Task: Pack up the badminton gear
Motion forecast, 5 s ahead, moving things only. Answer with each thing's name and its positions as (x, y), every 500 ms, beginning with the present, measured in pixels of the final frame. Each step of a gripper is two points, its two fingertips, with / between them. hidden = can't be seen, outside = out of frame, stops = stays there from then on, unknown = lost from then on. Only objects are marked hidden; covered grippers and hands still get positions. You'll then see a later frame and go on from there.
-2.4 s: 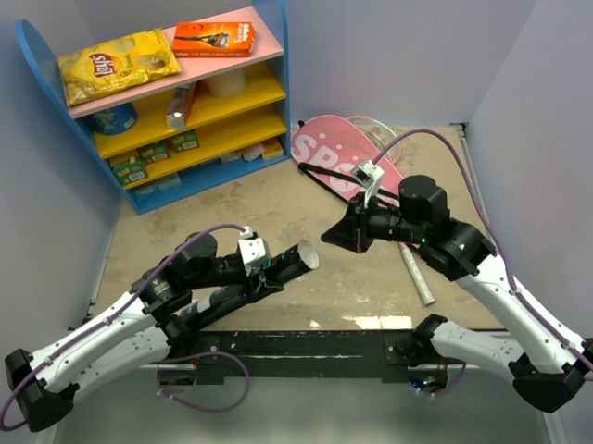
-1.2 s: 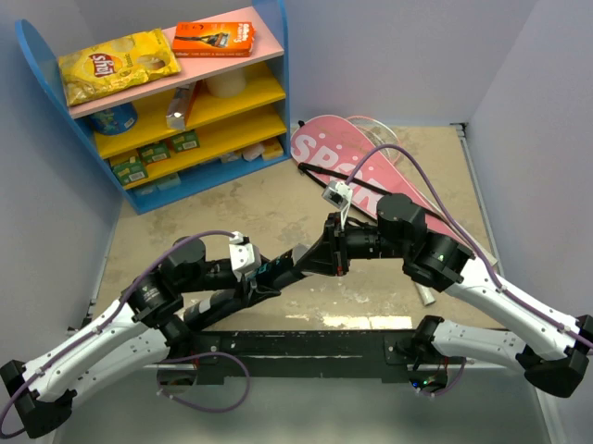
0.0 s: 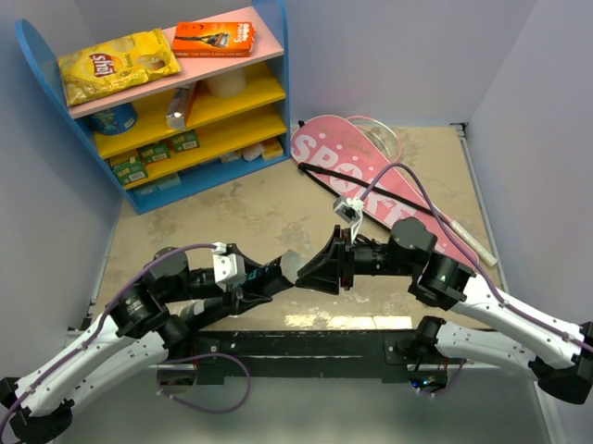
black shuttlecock tube: (237, 293) (237, 293) (237, 292) (236, 291) (236, 291) (233, 287) (231, 281) (232, 264) (210, 244) (183, 242) (170, 243)
translucent tube lid: (294, 266) (292, 265) (292, 264) (291, 263) (292, 261) (288, 254) (285, 243) (283, 215) (272, 185) hidden hidden
robot's left gripper: (268, 269)/(272, 296) (267, 268)/(272, 294) (265, 265)/(271, 291) (266, 266)/(272, 293) (265, 267)/(271, 293) (260, 261)/(269, 286) (253, 253)/(266, 275) (252, 234)/(268, 253) (216, 196)/(238, 206) (162, 214)/(184, 217) (148, 211)/(181, 214)
robot's right gripper: (294, 284)/(296, 275) (288, 277)/(289, 275) (285, 272)/(286, 271) (288, 262)/(291, 259) (283, 256)/(283, 256) (280, 244)/(280, 244) (285, 254)/(285, 254) (313, 236)/(321, 234) (345, 223)/(354, 223) (335, 235)/(345, 234) (332, 240)/(345, 239)

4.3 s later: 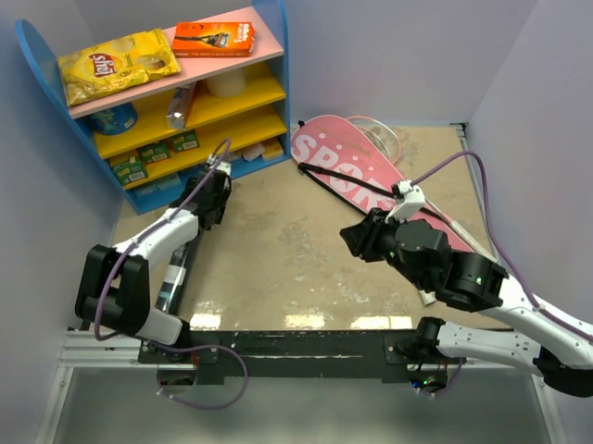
black shuttlecock tube: (189, 242) (175, 242) (178, 250) stops
pink racket bag: (372, 185) (372, 185) (372, 185) (372, 185) (372, 185) (372, 185) (372, 185) (373, 183) (369, 180) (360, 142) (351, 172)
robot's left gripper: (187, 205)/(208, 211) (150, 218)/(181, 222) (187, 183)/(222, 189) (234, 217)/(262, 231) (240, 239)/(265, 251) (246, 235)/(269, 249) stops
robot's right gripper: (341, 230)/(349, 229) (331, 240)/(344, 238) (328, 234)/(343, 232) (332, 206)/(352, 204) (351, 205)/(366, 196) (363, 218)/(373, 204) (371, 219)/(379, 204) (378, 213)/(381, 209) (379, 200)/(379, 199) (382, 155)/(383, 155) (357, 179)/(358, 179)

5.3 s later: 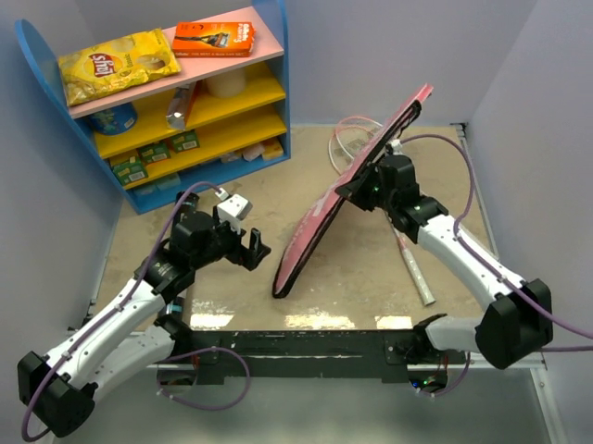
pink racket bag: (346, 192) (300, 189) (299, 204) (302, 209) (302, 209) (302, 209) (303, 207) (304, 205) (306, 208) stops
robot's left gripper: (246, 232)/(270, 249) (247, 233)/(269, 249) (248, 236)/(271, 251) (263, 236)/(286, 252) (271, 251)/(294, 269) (274, 251)/(292, 267) (279, 255)/(294, 268) (292, 262)/(292, 262) (293, 261)/(293, 261) stops
robot's right gripper: (337, 190)/(338, 191) (298, 185)/(299, 185) (303, 215)/(306, 216) (319, 220)/(339, 224) (339, 221)/(361, 223) (342, 235)/(364, 236) (341, 239)/(363, 240) (341, 240)/(362, 241) (337, 242)/(357, 243) (327, 238)/(342, 243) (305, 239)/(318, 246)

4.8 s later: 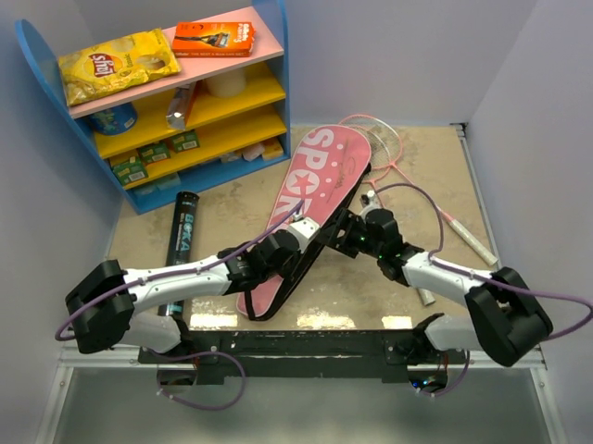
pink racket bag: (309, 212) (308, 209) (308, 205) (309, 203) (311, 202) (313, 201) (320, 193) (327, 195) stops
robot's left gripper: (297, 258)/(297, 258) (294, 264)/(294, 264) (277, 258)/(294, 271) (262, 274)/(281, 286) (268, 277)/(270, 278) (272, 272)/(272, 272) (289, 260)/(289, 260) (300, 265)/(300, 265) (305, 269)/(305, 269) (303, 262)/(303, 263) (302, 262)/(303, 262)
robot's right gripper: (312, 236)/(326, 243) (302, 235)/(303, 235) (296, 221)/(297, 221) (296, 220)/(296, 220) (298, 219)/(298, 219) (302, 219)/(314, 225) (361, 195)/(385, 201) (401, 196)/(427, 203) (406, 187)/(431, 189) (398, 184)/(421, 182) (398, 186)/(412, 185)

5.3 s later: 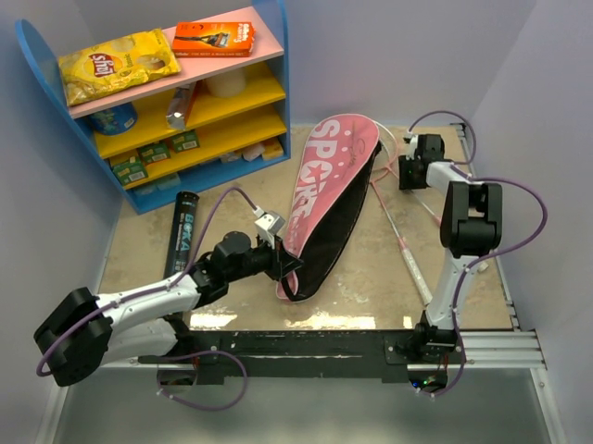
pink racket bag: (329, 199) (328, 200) (327, 201) (329, 195) (329, 190) (328, 185) (330, 181) (333, 179) (331, 183) (324, 194) (317, 203)
pink badminton racket 1: (410, 190) (410, 203) (413, 195) (396, 188) (384, 217) (377, 257) (367, 277) (359, 296) (346, 307) (333, 282) (322, 229)
robot's left gripper: (302, 261)/(302, 261) (299, 264)/(299, 264) (297, 266)/(297, 266) (302, 251)/(302, 251) (299, 242)/(299, 242) (295, 232)/(295, 232) (294, 219)/(294, 219) (295, 215)/(295, 215) (295, 218)/(295, 218) (288, 256)/(289, 256) (292, 279)/(292, 279)
robot's right gripper: (401, 188)/(409, 188) (408, 204)/(410, 204) (413, 203)/(414, 203) (404, 183)/(406, 183) (380, 225)/(382, 225) (376, 262)/(378, 262) (367, 276)/(368, 276) (356, 297)/(358, 297) (354, 312)/(356, 312) (322, 276)/(323, 276) (319, 231)/(321, 231)

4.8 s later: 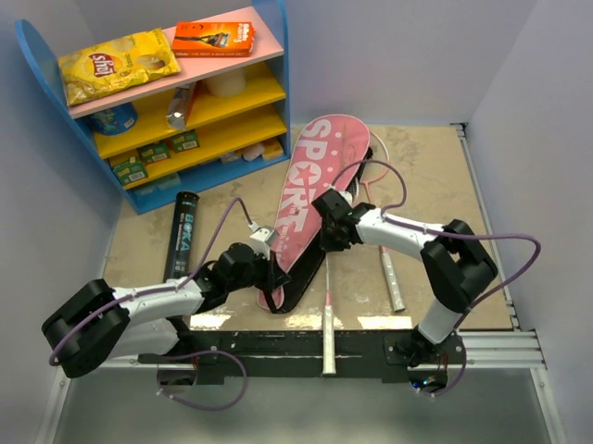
pink racket bag: (318, 203) (317, 203) (319, 204) (321, 205) (321, 205) (320, 206) (319, 207) (319, 207) (318, 210) (320, 213) (322, 217)
pink badminton racket 1: (327, 246) (323, 220) (328, 213) (331, 213) (331, 213) (329, 211) (325, 208) (323, 207) (320, 210) (322, 213) (324, 217)
robot's left gripper: (289, 276)/(290, 276) (294, 279)/(294, 279) (298, 281)/(298, 281) (304, 279)/(304, 279) (304, 279)/(304, 279) (304, 279)/(304, 279) (304, 284)/(304, 284) (306, 285)/(306, 285) (305, 287)/(305, 287) (308, 291)/(308, 291) (311, 299)/(311, 299)
robot's right gripper: (325, 248)/(327, 249) (323, 219)/(325, 219) (324, 214)/(339, 214) (333, 273)/(349, 271) (332, 292)/(347, 290) (328, 295)/(331, 294) (318, 286)/(325, 285) (310, 281)/(318, 281) (306, 284)/(313, 284) (312, 275)/(325, 276) (342, 268)/(342, 268)

